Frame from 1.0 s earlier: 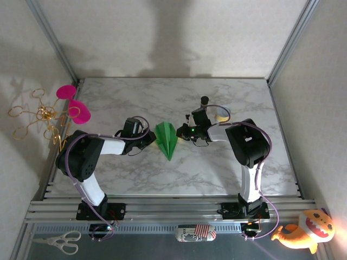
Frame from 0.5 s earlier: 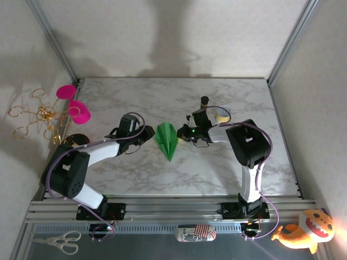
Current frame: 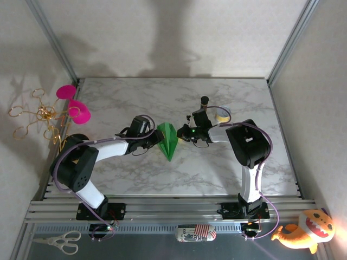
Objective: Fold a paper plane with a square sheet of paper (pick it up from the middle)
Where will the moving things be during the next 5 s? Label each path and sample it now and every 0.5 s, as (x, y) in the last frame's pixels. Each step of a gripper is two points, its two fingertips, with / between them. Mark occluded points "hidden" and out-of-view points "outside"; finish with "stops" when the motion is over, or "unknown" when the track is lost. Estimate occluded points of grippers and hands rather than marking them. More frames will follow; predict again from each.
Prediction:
green paper plane: (166, 139) (166, 139) (166, 139) (166, 139) (166, 139) (166, 139) (167, 139) (168, 139) (169, 124) (170, 111) (169, 110)
robot's left gripper: (159, 140)/(163, 137) (162, 144)/(168, 141) (168, 147)/(176, 144) (167, 147)/(176, 145) (166, 146)/(172, 145) (165, 144)/(169, 143) (165, 143)/(169, 143) (166, 144)/(169, 143) (167, 133)/(168, 133) (168, 112)/(169, 112) (163, 113)/(168, 113)
robot's right gripper: (177, 136)/(177, 136) (177, 136)/(177, 136) (177, 136)/(177, 136) (177, 136)/(177, 136) (177, 136)/(177, 136) (177, 136)/(177, 136) (177, 136)/(177, 136) (177, 136)/(177, 136) (183, 122)/(191, 125) (199, 119)/(214, 125) (197, 120)/(211, 126)

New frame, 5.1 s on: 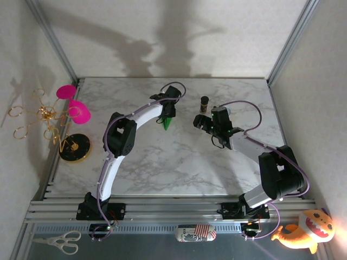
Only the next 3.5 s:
robot's left gripper: (163, 113)/(169, 113) (162, 115)/(170, 115) (160, 114)/(172, 114) (162, 110)/(172, 109) (149, 99)/(164, 97) (109, 125)/(128, 120) (90, 139)/(109, 131) (96, 130)/(115, 127)
robot's right gripper: (197, 120)/(211, 126) (197, 121)/(211, 127) (196, 122)/(210, 128) (196, 123)/(210, 129) (204, 113)/(221, 119) (234, 115)/(253, 122) (238, 127)/(257, 132) (234, 125)/(253, 128)

